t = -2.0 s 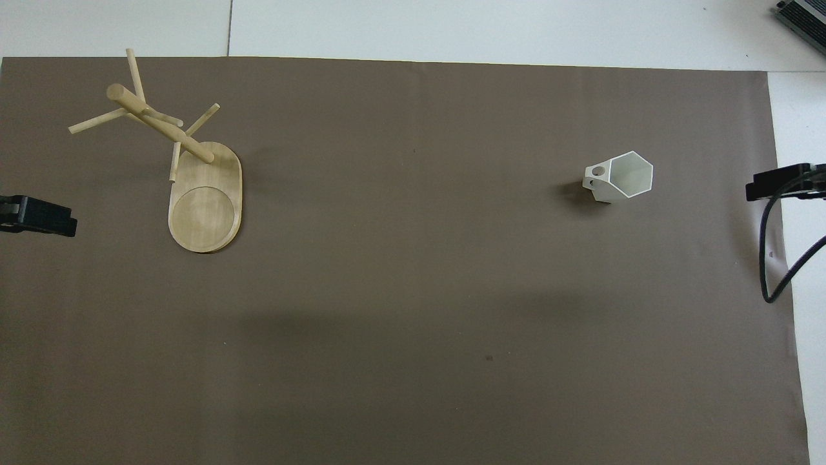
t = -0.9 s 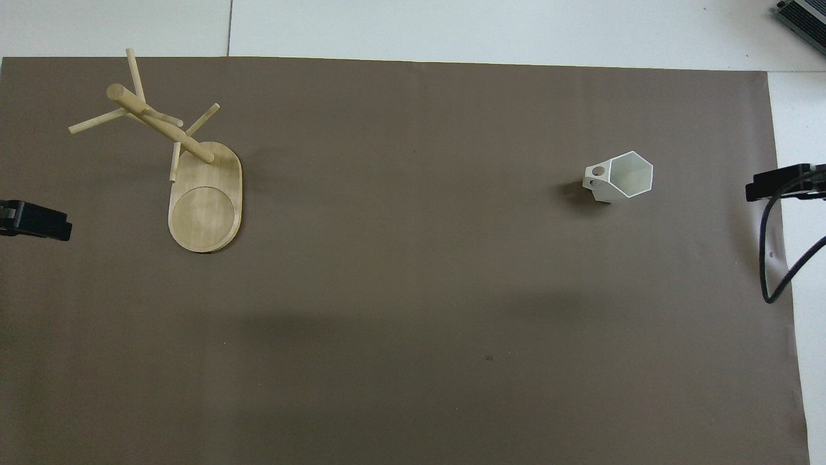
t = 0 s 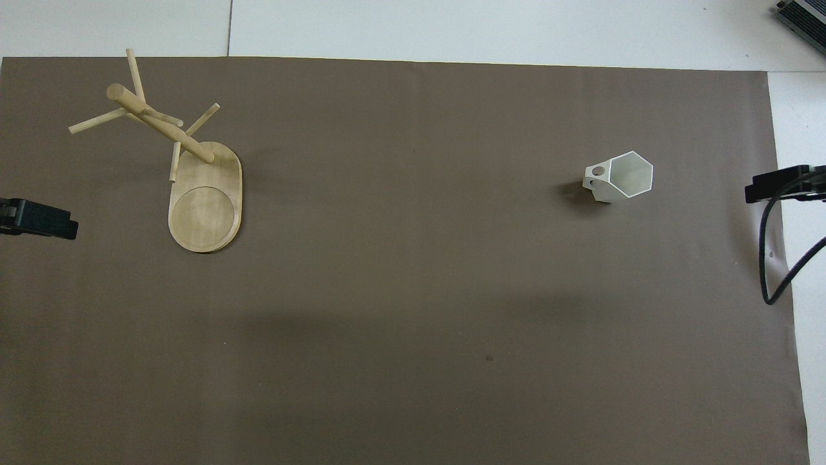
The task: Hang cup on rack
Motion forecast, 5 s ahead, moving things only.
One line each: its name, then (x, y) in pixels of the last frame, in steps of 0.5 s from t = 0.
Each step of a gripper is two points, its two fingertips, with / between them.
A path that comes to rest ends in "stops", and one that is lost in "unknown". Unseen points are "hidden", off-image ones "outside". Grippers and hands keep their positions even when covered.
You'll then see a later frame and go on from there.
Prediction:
robot's right gripper: (823, 193)/(752, 194) (823, 194)/(752, 195) (823, 194)/(752, 195) (823, 194)/(752, 195) (823, 194)/(752, 195) (823, 194)/(752, 195) (823, 194)/(752, 195) (756, 182)/(697, 182) (711, 169)/(660, 167) (694, 162)/(646, 160) (683, 164)/(637, 162)

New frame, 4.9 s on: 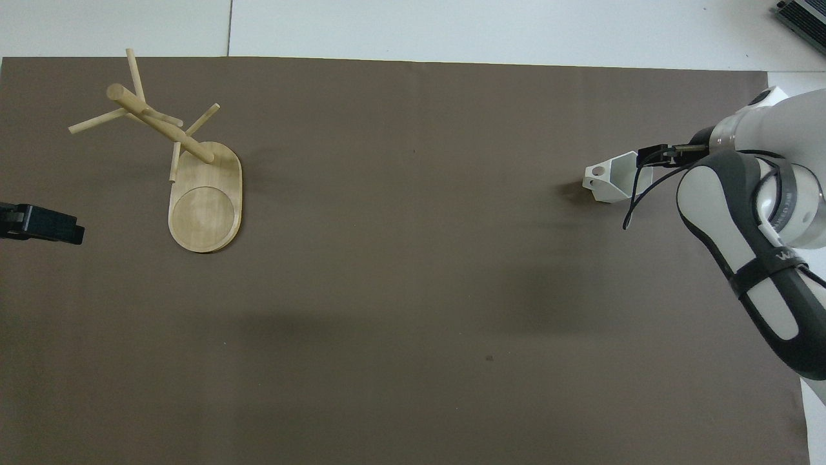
white hexagonal cup: (619, 177) (619, 177) (619, 177) (619, 177) (618, 175) (603, 165) (545, 147) (406, 137) (262, 168) (204, 193) (198, 207)
robot's left gripper: (74, 234)/(1, 229) (74, 234)/(1, 229) (74, 234)/(1, 229) (74, 234)/(2, 229) (75, 236)/(2, 231) (78, 238)/(6, 234) (88, 241)/(17, 245) (106, 266)/(39, 295) (137, 248)/(104, 314) (108, 195)/(114, 270) (118, 179)/(130, 254)
robot's right gripper: (684, 163)/(638, 162) (678, 165)/(632, 164) (669, 170)/(627, 169) (648, 172)/(631, 172) (642, 171)/(636, 171) (637, 169)/(634, 169) (585, 139)/(581, 139) (441, 139)/(437, 138) (298, 175)/(293, 173) (252, 198)/(246, 197) (249, 210)/(244, 209)

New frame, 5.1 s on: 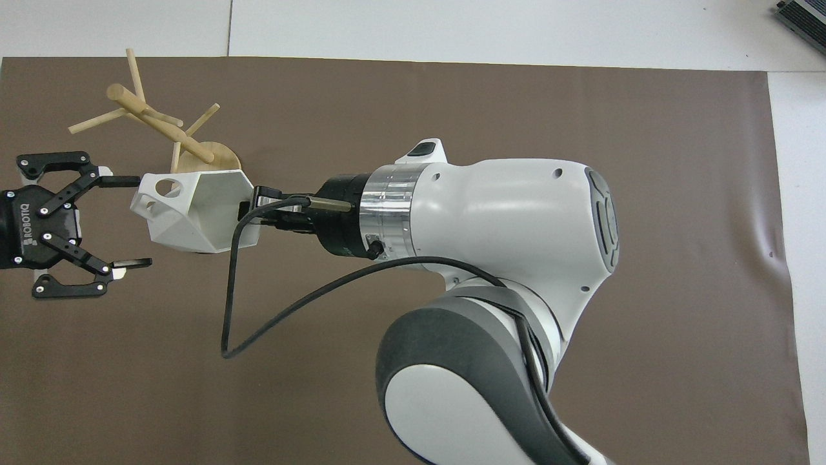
white hexagonal cup: (197, 211) (199, 213) (201, 214) (201, 216) (201, 217) (201, 216) (215, 225) (226, 202) (249, 180) (251, 165) (230, 152)
robot's left gripper: (136, 183)/(147, 257) (170, 189)/(176, 265) (188, 190)/(193, 266) (192, 189)/(199, 259) (197, 195)/(202, 252) (196, 195)/(202, 252) (201, 210)/(207, 263) (203, 199)/(220, 243) (230, 186)/(254, 220) (227, 174)/(254, 203) (209, 167)/(240, 190)
robot's right gripper: (249, 213)/(243, 212) (250, 215)/(244, 214) (253, 215)/(247, 214) (253, 216)/(247, 215) (255, 217)/(245, 216) (285, 216)/(238, 208) (389, 193)/(335, 173) (597, 168)/(540, 158) (762, 174)/(702, 176) (770, 191)/(708, 188) (785, 194)/(721, 193)

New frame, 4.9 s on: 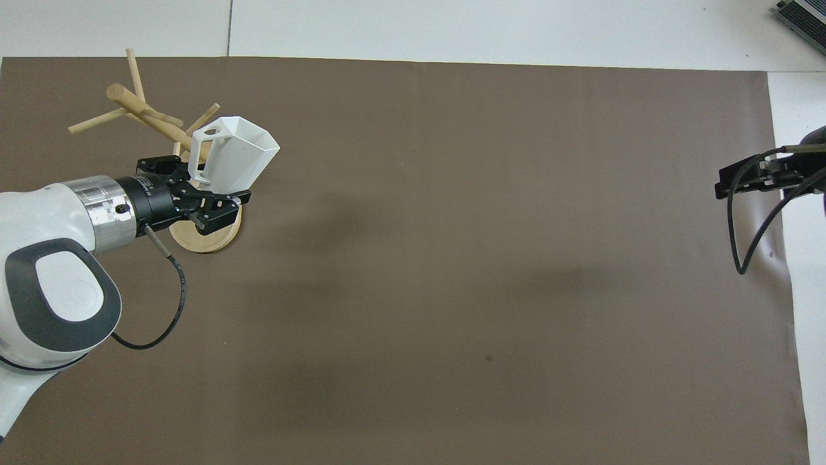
white hexagonal cup: (235, 155) (217, 145) (211, 141) (206, 139) (197, 137) (189, 135) (185, 134) stops
robot's left gripper: (214, 168)/(244, 193) (198, 162)/(231, 182) (193, 159)/(227, 178) (193, 159)/(226, 177) (181, 156)/(216, 173) (174, 156)/(209, 170) (171, 154)/(205, 167) (169, 154)/(204, 166) (147, 152)/(193, 165) (135, 156)/(181, 174) (94, 173)/(141, 204)
robot's right gripper: (784, 192)/(720, 191) (785, 194)/(721, 193) (787, 191)/(721, 190) (787, 193)/(721, 192) (792, 193)/(725, 192) (804, 174)/(735, 172) (808, 163)/(738, 162) (812, 163)/(741, 162) (817, 167)/(746, 166) (811, 179)/(740, 178) (798, 211)/(728, 211)

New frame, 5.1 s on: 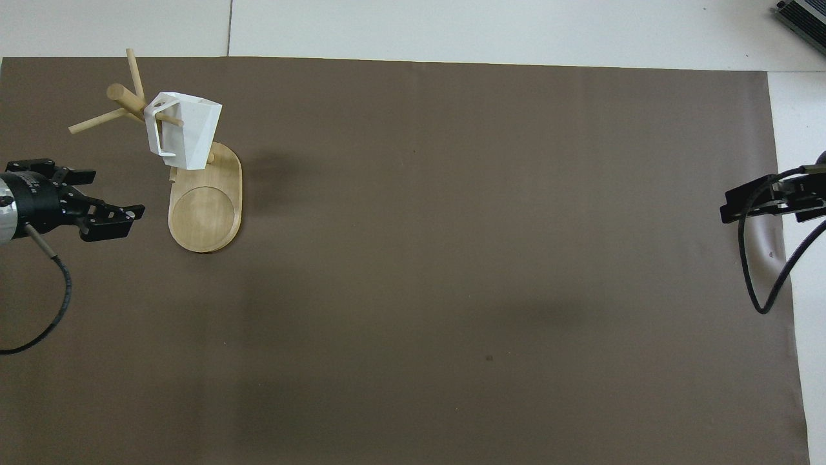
robot's left gripper: (88, 176)/(135, 209) (54, 178)/(92, 231) (51, 176)/(59, 246) (54, 187)/(17, 248) (66, 229)/outside (89, 245)/(17, 251) (76, 219)/(0, 224) (77, 214)/(2, 219) (72, 219)/outside (71, 235)/outside (62, 230)/outside
robot's right gripper: (797, 214)/(727, 215) (786, 203)/(716, 205) (802, 199)/(732, 200) (806, 200)/(735, 200) (809, 201)/(738, 201) (817, 203)/(746, 202) (817, 203)/(745, 202) (816, 203)/(745, 202) (816, 202)/(745, 201) stops

